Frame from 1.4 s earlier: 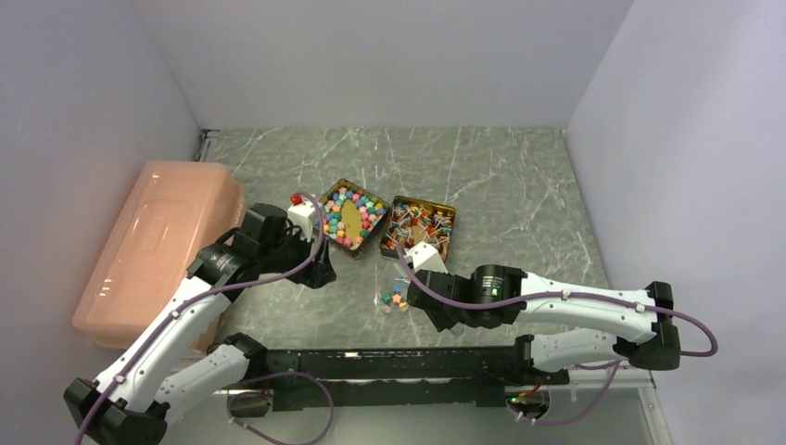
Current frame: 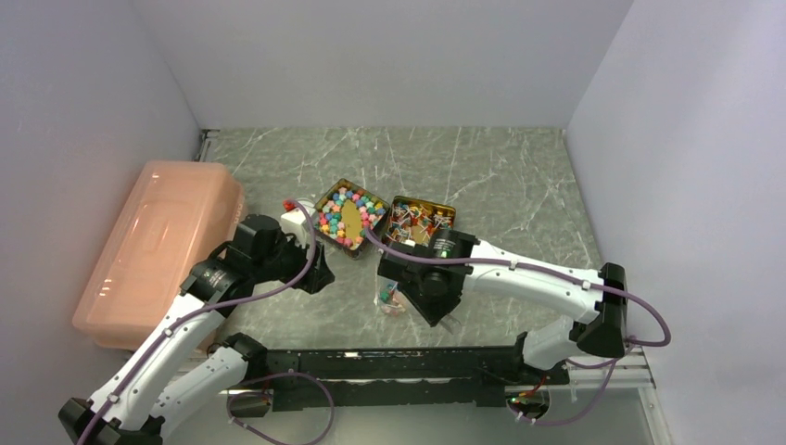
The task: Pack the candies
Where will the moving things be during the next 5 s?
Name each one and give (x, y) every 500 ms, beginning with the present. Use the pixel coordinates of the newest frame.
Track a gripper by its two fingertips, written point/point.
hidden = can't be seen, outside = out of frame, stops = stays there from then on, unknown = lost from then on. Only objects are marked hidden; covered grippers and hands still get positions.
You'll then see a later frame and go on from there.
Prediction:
clear plastic scoop: (411, 299) (418, 275) (424, 251) (429, 232) (424, 233) (419, 231) (413, 229) (413, 229) (413, 233) (412, 240) (416, 259)
robot's right gripper: (435, 321)/(443, 315) (441, 280)/(450, 275) (447, 260)/(456, 255) (443, 251)/(451, 247) (439, 252)/(446, 248) (429, 245)/(436, 241) (424, 246)/(431, 242) (429, 247)/(436, 243) (436, 257)/(444, 253) (436, 272)/(444, 267) (440, 296)/(448, 291)

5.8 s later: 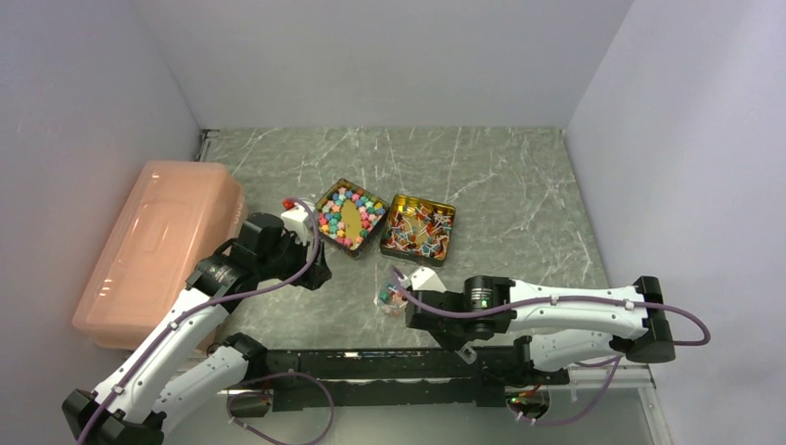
clear plastic scoop: (424, 307) (419, 309) (416, 306) (416, 303) (420, 298) (443, 256) (473, 233) stops
robot's left gripper: (308, 265)/(331, 274) (308, 265)/(330, 274) (307, 264)/(329, 273) (306, 263)/(329, 273) (306, 263)/(329, 273) (306, 263)/(329, 273) (306, 263)/(329, 273) (306, 264)/(329, 273) (304, 264)/(327, 272) (294, 243)/(322, 245) (284, 234)/(314, 228)
robot's right gripper: (445, 342)/(452, 334) (447, 341)/(454, 334) (445, 334)/(452, 327) (443, 332)/(450, 325) (442, 323)/(449, 317) (461, 284)/(470, 279) (474, 255)/(483, 254) (477, 253)/(485, 253) (481, 255)/(489, 256) (476, 250)/(485, 251) (473, 232)/(490, 235)

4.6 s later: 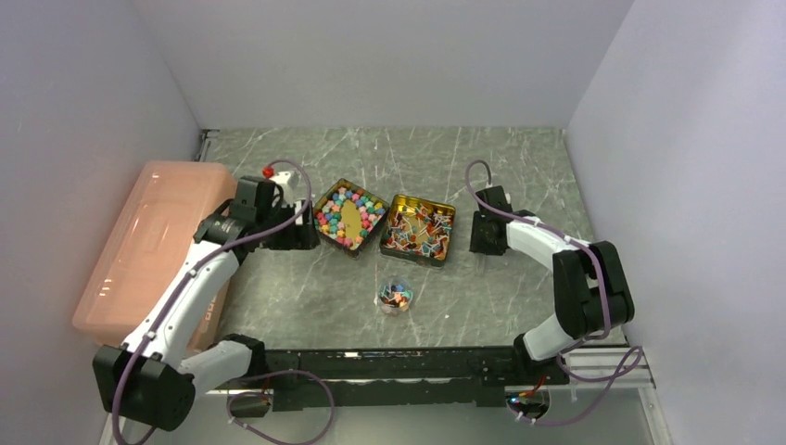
round silver lid: (300, 213) (300, 213) (300, 213) (300, 213) (300, 213) (299, 213) (296, 214) (290, 207) (294, 196) (323, 229) (352, 261)
robot's left gripper: (290, 241)/(319, 242) (282, 232)/(313, 226) (275, 205)/(298, 196) (275, 213)/(292, 206) (279, 226)/(294, 220) (282, 224)/(292, 220) (285, 222)/(285, 222) (275, 211)/(275, 211) (278, 201)/(278, 201) (308, 233)/(308, 233) (342, 261)/(342, 261)
robot's right gripper: (475, 250)/(486, 251) (473, 230)/(490, 233) (470, 223)/(488, 226) (464, 230)/(482, 233) (461, 233)/(479, 235) (461, 233)/(479, 235) (459, 235)/(477, 236) (454, 233)/(472, 234) (419, 245)/(433, 237) (396, 288)/(403, 263) (381, 327)/(375, 300)

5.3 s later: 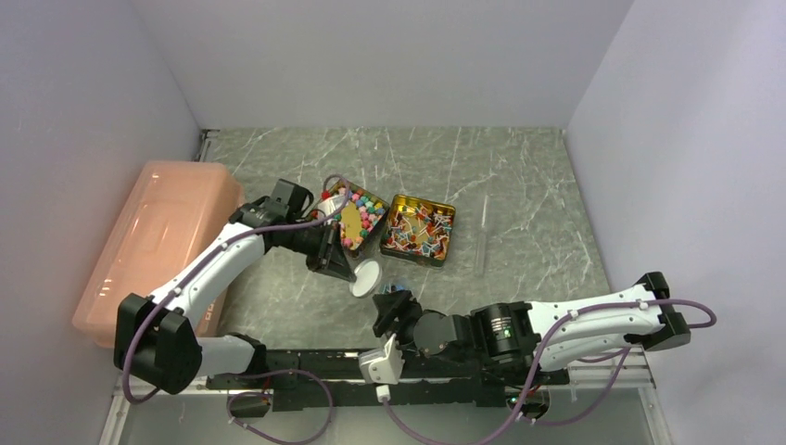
round silver lid: (366, 278) (373, 292) (379, 304) (383, 309) (386, 309) (390, 307) (393, 285) (392, 274) (392, 281) stops
robot's left gripper: (355, 278)/(355, 278) (365, 299)/(365, 299) (371, 304)/(371, 304) (373, 306)/(373, 306) (372, 303)/(378, 304) (346, 252)/(357, 254) (342, 237)/(354, 239) (344, 251)/(355, 252) (345, 258)/(355, 258) (356, 275)/(366, 274) (366, 287)/(376, 285)
robot's right gripper: (381, 320)/(373, 298) (388, 313)/(380, 301) (393, 318)/(387, 309) (391, 317)/(389, 314) (392, 319)/(391, 316) (406, 315)/(406, 311) (405, 289)/(406, 285) (402, 278)/(404, 276) (407, 284)/(408, 283) stops

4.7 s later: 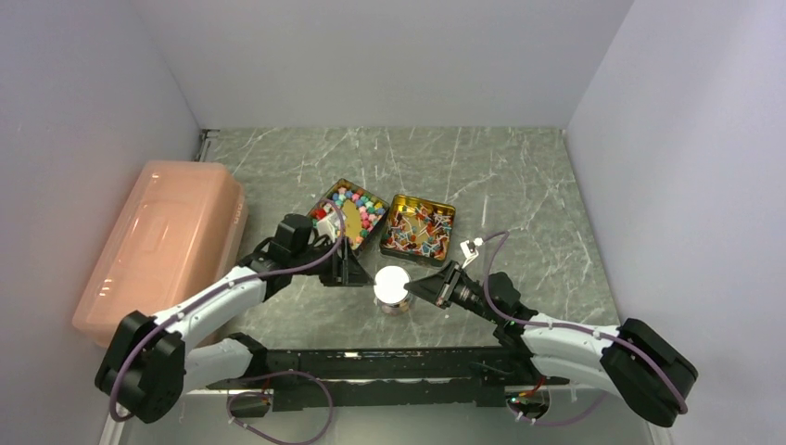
robot's left gripper: (362, 282)/(372, 281) (367, 287)/(378, 286) (372, 290)/(382, 288) (377, 290)/(387, 289) (377, 291)/(388, 290) (378, 290)/(388, 289) (378, 293)/(389, 293) (380, 292)/(391, 292) (381, 292)/(392, 291) (375, 292)/(387, 292) (367, 294)/(382, 296)
robot's right gripper: (405, 285)/(406, 285) (405, 288)/(406, 288) (404, 289)/(405, 290) (405, 289)/(406, 290) (406, 289)/(407, 290) (407, 288)/(408, 289) (408, 289)/(410, 292) (412, 288)/(415, 291) (420, 292)/(425, 296) (422, 280)/(430, 281) (421, 274)/(431, 272)

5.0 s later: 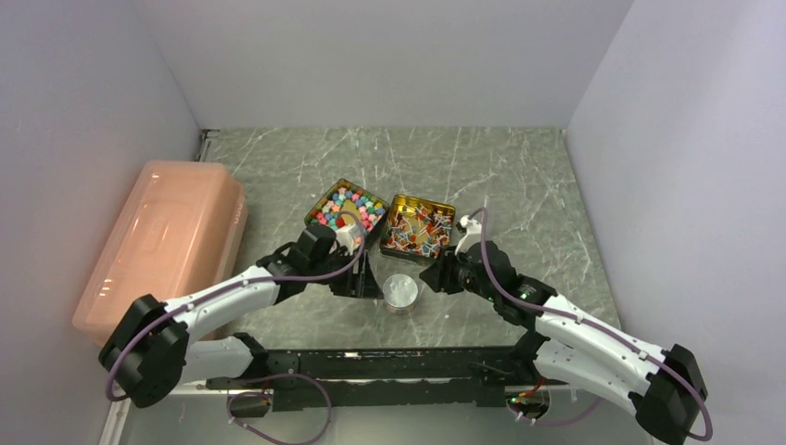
robot's left gripper: (367, 294)/(382, 296) (369, 304)/(390, 317) (369, 304)/(393, 323) (372, 299)/(399, 323) (383, 298)/(407, 323) (386, 296)/(409, 321) (392, 286)/(416, 311) stops

